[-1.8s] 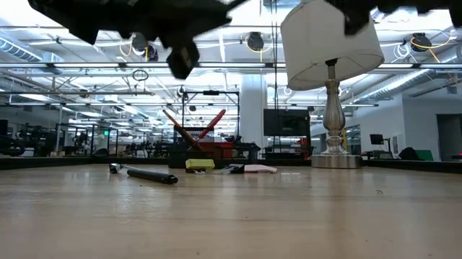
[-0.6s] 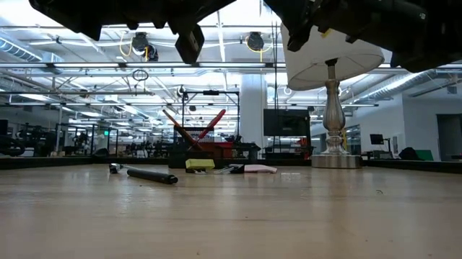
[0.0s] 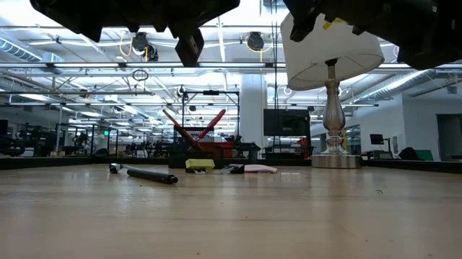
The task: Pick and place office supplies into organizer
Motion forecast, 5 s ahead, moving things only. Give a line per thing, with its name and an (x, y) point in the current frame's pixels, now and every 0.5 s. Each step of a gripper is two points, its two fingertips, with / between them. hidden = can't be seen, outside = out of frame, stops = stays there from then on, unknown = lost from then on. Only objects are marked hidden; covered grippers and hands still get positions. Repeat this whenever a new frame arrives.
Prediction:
black pen: hidden hidden hidden (224, 14) (238, 45) (214, 70) (200, 81) (197, 101) (204, 116) (216, 137) (222, 146)
robot's left gripper: outside (238, 2)/outside (238, 3)/outside (236, 45)/(234, 11) (200, 37)/outside (155, 45)/(146, 12) (155, 43)/(147, 12) (155, 44)/(148, 13) (155, 45)/(149, 14) (155, 45)/(148, 14) (154, 53)/(147, 23)
robot's right gripper: outside outside outside outside (249, 7)/(249, 11) (214, 42)/(215, 43) (201, 56)/(203, 56) (195, 80)/(197, 80) (198, 87)/(201, 87) (197, 93)/(201, 94) (210, 101)/(213, 100)

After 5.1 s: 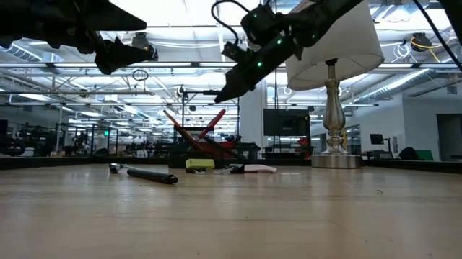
black pen: (223, 147) (223, 147) (223, 147) (223, 147) (223, 147) (220, 132) (212, 109) (200, 60) (192, 40) (190, 50) (187, 57)
robot's left gripper: (153, 55)/(147, 25) (154, 54)/(148, 26) (153, 54)/(152, 28) (154, 55)/(154, 30) (154, 56)/(154, 31) (154, 56)/(154, 32) (155, 57)/(152, 24) (144, 57)/outside (162, 66)/(162, 22) (194, 69)/(198, 24) (190, 77)/(194, 49)
robot's right gripper: (215, 101)/(218, 100) (233, 134)/(235, 130) (230, 134)/(233, 130) (235, 160)/(237, 154) (237, 158)/(238, 157) (234, 140)/(234, 139) (231, 113)/(230, 111) (218, 73)/(217, 71) (212, 50)/(211, 47) (201, 66)/(200, 64) (201, 67)/(200, 64)

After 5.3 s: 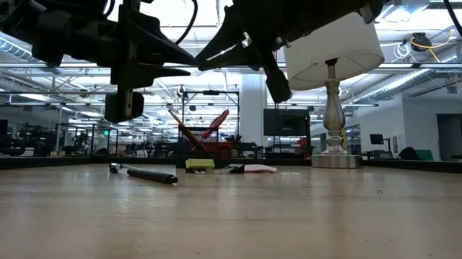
black pen: (186, 61) (185, 62) (185, 63) (191, 61) (196, 59) (195, 57) (192, 54) (194, 56) (195, 58) (205, 64) (209, 78)
robot's left gripper: (190, 74)/(192, 60) (185, 73)/(185, 67) (188, 79)/(188, 74) (199, 77)/(200, 74) (204, 75)/(205, 72) (203, 75)/(203, 72) (200, 71)/(200, 67) (202, 72)/(202, 69) (203, 71)/(204, 67) (183, 111)/(190, 93) (170, 78)/(176, 48)
robot's right gripper: (200, 67)/(198, 64) (208, 67)/(203, 53) (238, 11)/outside (255, 8)/(254, 25) (217, 21)/(216, 38) (206, 13)/(204, 32) (210, 25)/(210, 41) (206, 22)/(206, 37) (206, 26)/(206, 28) (209, 33)/(209, 35) (217, 46)/(217, 46)

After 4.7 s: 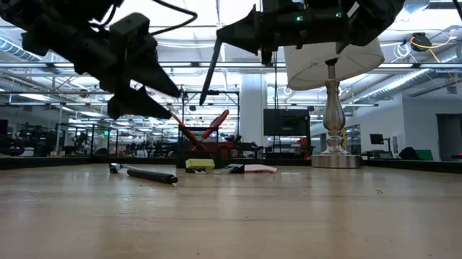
black pen: (212, 68) (207, 84) (202, 100) (197, 117) (199, 123) (200, 130) (201, 137) stops
robot's left gripper: (172, 116)/(181, 95) (161, 53)/(164, 23) (151, 31)/outside (150, 31)/outside (150, 29)/outside (146, 40)/(142, 4) (141, 53)/(139, 16) (143, 47)/(135, 8) (102, 97)/(68, 54) (15, 136)/outside (31, 230)/outside
robot's right gripper: (216, 35)/(217, 36) (209, 57)/(210, 57) (196, 74)/(198, 74) (197, 92)/(198, 92) (200, 107)/(205, 107) (185, 66)/(190, 68) (230, 59)/(232, 62) (281, 86)/(278, 91) (287, 74)/(282, 80) stops

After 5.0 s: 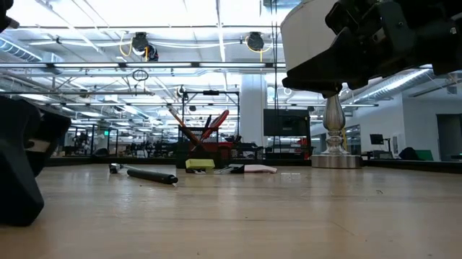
orange pencil with pink eraser: hidden (137, 245) (226, 225) (259, 185) (266, 147) (275, 105) (283, 72) (284, 69) (286, 57) (287, 55) (283, 57)
robot's left gripper: (31, 230)/outside (61, 232)/outside (76, 238)/(71, 240) (145, 193)/(144, 194) (193, 161)/(193, 161) (225, 113)/(226, 111) (235, 77)/(236, 74) (239, 78)/(239, 76) (240, 66)/(241, 64) stops
robot's right gripper: (286, 76)/(282, 83) (286, 79)/(283, 85) (286, 79)/(282, 85) (279, 50)/(276, 59) (293, 74)/(294, 79) (355, 82)/(351, 90) (371, 77)/(362, 86) (348, 49)/(333, 70) (337, 25)/(322, 51) (331, 33)/(324, 45) (330, 34)/(329, 36)

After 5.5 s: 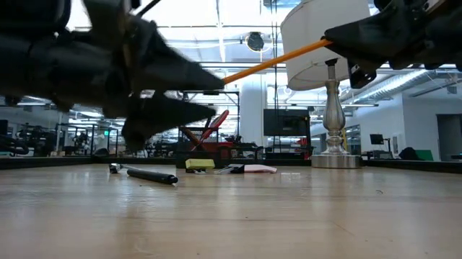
orange pencil with pink eraser: (278, 60) (251, 69) (224, 78) (211, 92) (209, 106) (210, 116) (211, 121) (212, 127) stops
robot's left gripper: (216, 111)/(222, 85) (163, 103)/(159, 73) (147, 75)/(134, 41) (148, 75)/(135, 41) (146, 74)/(134, 39) (147, 75)/(134, 40) (150, 81)/(139, 49) (149, 85)/(138, 53) (146, 98)/(136, 67) (108, 95)/(63, 43) (88, 83)/(14, 18)
robot's right gripper: (321, 39)/(320, 40) (262, 50)/(262, 50) (231, 51)/(231, 51) (220, 74)/(220, 74) (216, 85)/(216, 85) (217, 90)/(217, 90) (212, 106)/(212, 105) (205, 98)/(206, 96) (200, 83)/(199, 83) (209, 80)/(204, 84) (247, 110)/(239, 116)

